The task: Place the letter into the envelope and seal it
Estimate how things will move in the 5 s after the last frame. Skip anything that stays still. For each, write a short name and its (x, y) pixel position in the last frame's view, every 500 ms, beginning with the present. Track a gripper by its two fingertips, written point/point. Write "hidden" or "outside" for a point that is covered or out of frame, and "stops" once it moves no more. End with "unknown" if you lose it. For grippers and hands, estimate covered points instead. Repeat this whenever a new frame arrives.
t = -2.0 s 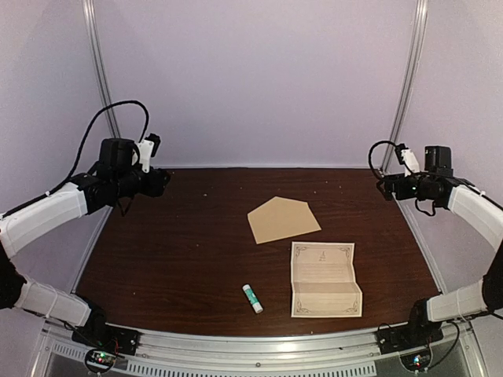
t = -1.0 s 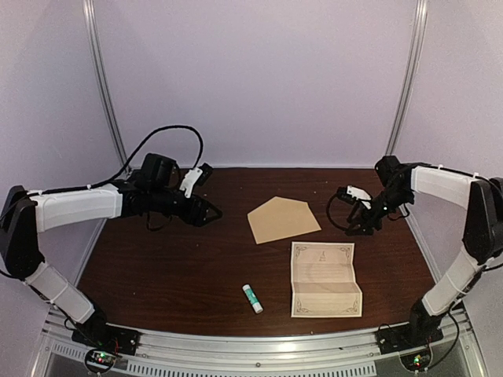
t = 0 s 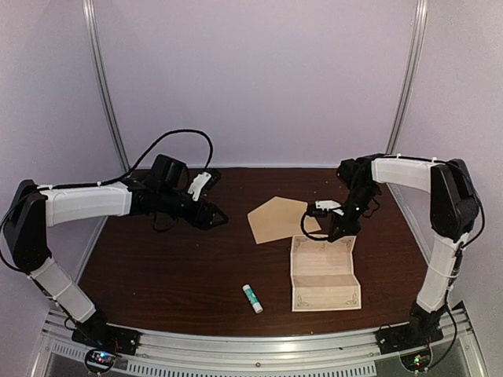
cream letter sheet: (325, 273) (308, 231) (300, 216) (297, 219) (297, 215) (299, 222) (296, 229) (292, 232) (289, 236) (289, 231) (289, 226)
robot's left gripper: (216, 214)/(228, 221) (252, 223)/(266, 234) (256, 223)/(268, 229) (264, 224)/(268, 227) (267, 230)/(269, 231) (268, 229)/(268, 229) (262, 222)/(262, 222) stops
robot's right gripper: (330, 241)/(330, 241) (325, 196)/(325, 196) (321, 193)/(321, 193) (319, 191)/(319, 191) (319, 189)/(319, 189) (319, 239)/(315, 222) (334, 213)/(328, 191) (311, 218)/(305, 199) (304, 232)/(298, 219) (302, 234)/(299, 228) (302, 231)/(301, 230)

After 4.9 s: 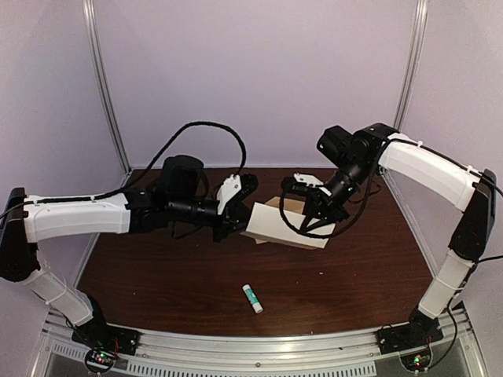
cream letter sheet: (289, 226) (285, 223) (281, 191) (277, 193) (273, 197) (272, 200) (270, 201) (269, 205) (273, 209) (276, 213) (276, 213)
robot's left gripper: (261, 222)/(261, 222) (219, 185)/(234, 203) (218, 204)/(235, 211) (244, 192)/(260, 194) (253, 190)/(264, 189) (259, 189)/(264, 189) (259, 187)/(260, 187) (264, 196)/(264, 196) (270, 197)/(270, 198) (271, 198)/(271, 198) (273, 204)/(275, 206)
robot's right gripper: (302, 231)/(300, 228) (299, 227)/(299, 227) (291, 198)/(291, 198) (282, 203)/(282, 203) (280, 210)/(280, 209) (279, 212)/(278, 211) (278, 217)/(278, 213) (289, 205)/(288, 191) (285, 209)/(282, 203) (283, 209)/(282, 207) (282, 209)/(282, 209)

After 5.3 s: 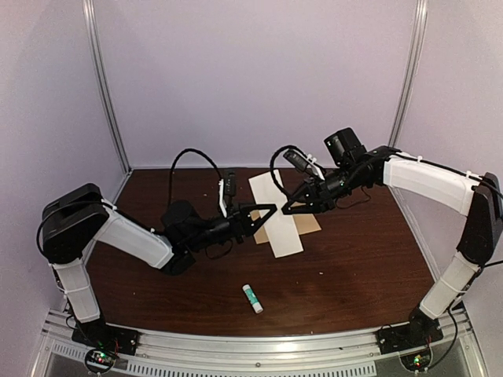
cream letter sheet: (276, 214) (277, 212) (296, 203) (329, 197) (336, 209) stops
brown envelope: (282, 220) (282, 220) (282, 220) (282, 220) (282, 220) (282, 220) (278, 223) (269, 229) (252, 240) (248, 252) (244, 264)
robot's left gripper: (275, 207)/(275, 207) (275, 206)/(275, 206) (273, 203)/(277, 207) (257, 171)/(270, 176) (260, 198)/(272, 203) (265, 201)/(271, 203) (272, 204)/(272, 204) (260, 206)/(260, 206) (244, 216)/(244, 216) (232, 227)/(233, 228) (236, 227)/(239, 231)
robot's right gripper: (283, 211)/(282, 210) (282, 213)/(281, 211) (286, 210)/(286, 210) (336, 203)/(336, 203) (340, 212)/(340, 212) (339, 215)/(339, 215) stops

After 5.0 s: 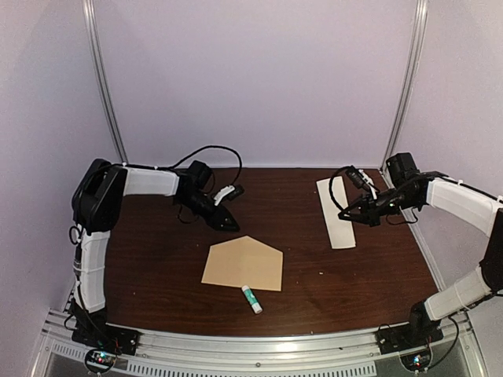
cream letter sheet: (336, 213) (336, 213) (316, 196) (294, 195) (280, 217) (273, 231) (273, 236) (272, 240) stops
brown envelope: (244, 265) (244, 265) (253, 240) (264, 230) (268, 243) (270, 250) stops
robot's left gripper: (236, 227)/(239, 231) (246, 242)/(247, 243) (249, 234)/(249, 234) (268, 208)/(268, 208) (269, 224)/(269, 224) (270, 226)/(270, 226) (271, 228)/(271, 228) (272, 231)/(272, 231) stops
robot's right gripper: (339, 216)/(340, 216) (339, 216)/(339, 216) (336, 209)/(336, 209) (293, 209)/(293, 209) (282, 232)/(282, 232) (277, 234)/(277, 234) (279, 238)/(279, 238) (276, 242)/(276, 242) (274, 245)/(274, 245) (279, 241)/(277, 234) (280, 237)/(279, 235)

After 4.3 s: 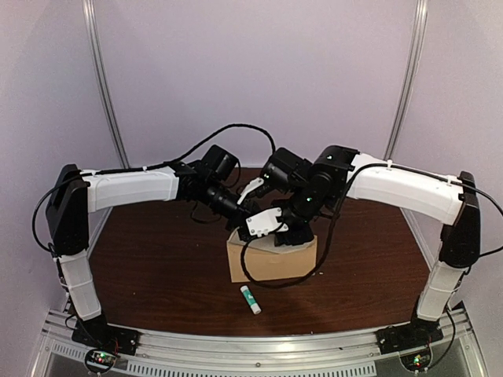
cream letter sheet: (272, 243) (272, 242) (271, 240) (270, 245) (270, 246) (270, 251) (270, 256) (273, 254) (275, 253) (275, 253) (276, 263)
brown envelope: (272, 254) (272, 253) (272, 252) (270, 246) (270, 242) (269, 250) (269, 257) (271, 257) (273, 256) (273, 256) (276, 265)
green and white glue stick: (250, 300) (250, 300) (250, 300) (250, 300) (250, 300) (249, 306) (247, 314) (240, 320) (233, 325) stops
robot's left gripper: (272, 232)/(272, 232) (272, 232)/(272, 232) (272, 232)/(272, 232) (272, 232)/(272, 232) (272, 232)/(272, 232) (272, 232)/(272, 232) (269, 231)/(269, 231) (272, 229)/(272, 229) (272, 229)/(272, 229) (270, 225)/(270, 225) (266, 243)/(270, 242)
robot's right gripper: (277, 245)/(274, 238) (281, 239)/(279, 232) (280, 234)/(280, 234) (282, 244)/(282, 244) (281, 249)/(281, 249) (285, 232)/(283, 223) (301, 263)/(296, 238) (278, 261)/(274, 233) (273, 264)/(269, 237) (275, 263)/(271, 235) (291, 254)/(287, 227)

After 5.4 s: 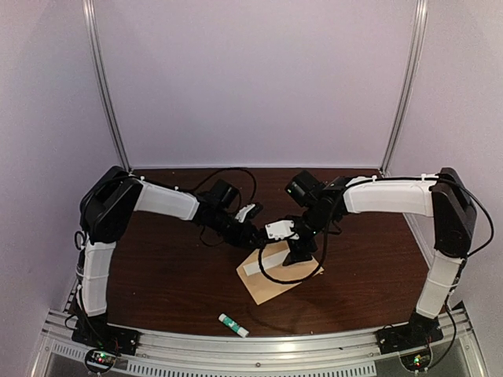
cream letter sheet: (277, 269) (278, 269) (281, 268) (282, 269) (283, 272) (284, 271) (283, 273) (280, 278) (280, 279) (279, 277) (277, 259)
brown envelope: (279, 271) (280, 272) (282, 270) (282, 270) (283, 270) (284, 269) (283, 272) (279, 275) (279, 275) (278, 274) (275, 256)
robot's left gripper: (259, 247)/(264, 247) (258, 251)/(258, 251) (263, 249)/(263, 249) (263, 249)/(263, 249) (263, 248)/(263, 248) (264, 248)/(264, 248) (263, 251)/(263, 251) (262, 251)/(262, 251) (263, 251)/(263, 251) (261, 247)/(261, 247) (257, 232)/(257, 232)
robot's right gripper: (284, 265)/(277, 241) (272, 275)/(263, 253) (267, 281)/(257, 260) (268, 289)/(257, 269) (279, 274)/(271, 253) (291, 273)/(281, 248) (294, 279)/(282, 257) (295, 286)/(281, 264) (293, 288)/(283, 266) (290, 284)/(282, 261) (297, 219)/(299, 193)

